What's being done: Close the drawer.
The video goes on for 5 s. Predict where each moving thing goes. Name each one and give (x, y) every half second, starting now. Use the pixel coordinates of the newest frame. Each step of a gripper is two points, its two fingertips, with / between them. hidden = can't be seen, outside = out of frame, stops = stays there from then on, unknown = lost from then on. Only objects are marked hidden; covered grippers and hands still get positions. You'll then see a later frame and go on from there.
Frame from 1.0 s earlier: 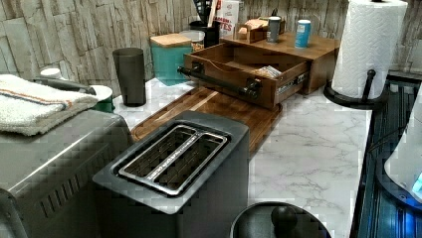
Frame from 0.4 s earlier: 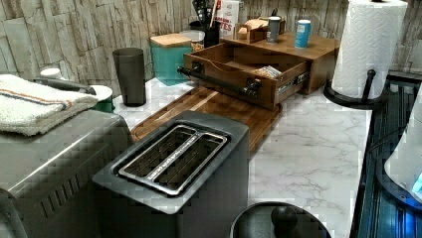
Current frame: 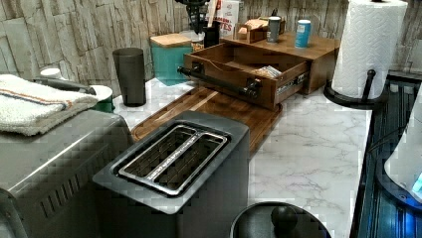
wooden drawer with black handle: (246, 72) (246, 72) (246, 72) (246, 72) (246, 72) (247, 72) (253, 69) (269, 62) (279, 58) stops
black robot gripper: (196, 34)/(199, 34) (192, 50)/(195, 51) (191, 67)/(194, 68) (197, 86)/(201, 86) (198, 90)/(202, 91) (207, 88)/(211, 89) (214, 85)/(218, 86) (235, 75)/(239, 76) (248, 69)/(252, 70) stops

